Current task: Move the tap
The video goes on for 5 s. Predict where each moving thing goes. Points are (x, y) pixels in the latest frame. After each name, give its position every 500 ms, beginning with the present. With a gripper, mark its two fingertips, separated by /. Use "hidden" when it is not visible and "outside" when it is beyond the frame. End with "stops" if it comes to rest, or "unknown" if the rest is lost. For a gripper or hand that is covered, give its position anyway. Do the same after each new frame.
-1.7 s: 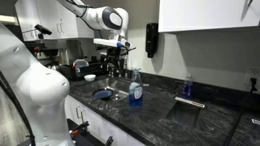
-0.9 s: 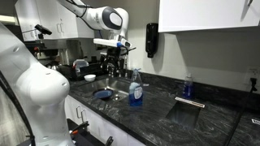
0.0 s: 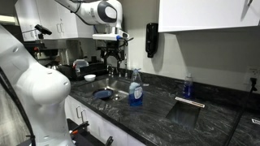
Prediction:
gripper: (119, 67)/(106, 66) (119, 57)/(108, 57) (124, 53)/(113, 54) (124, 53)/(113, 54) (121, 51)/(111, 53) (121, 51)/(112, 52) (124, 52)/(114, 54) (128, 54)/(118, 56) (126, 54)/(117, 55) (127, 57)/(118, 58) (127, 59)/(120, 60)

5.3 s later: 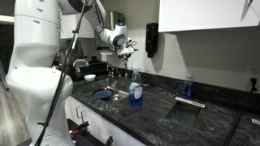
gripper: (127, 60)/(123, 61) (127, 60)/(125, 60) (125, 59)/(123, 59) (122, 59)/(120, 59) (117, 58)/(115, 59) (107, 56)/(105, 56) (109, 56)/(102, 56) (113, 54)/(105, 55) (118, 56)/(109, 57) (118, 57)/(110, 58) (119, 58)/(111, 59)

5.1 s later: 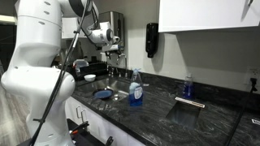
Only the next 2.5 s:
gripper: (119, 58)/(111, 59) (119, 57)/(111, 58) (118, 57)/(110, 58) (116, 58)/(108, 59) (116, 58)/(107, 59) (113, 57)/(104, 58)

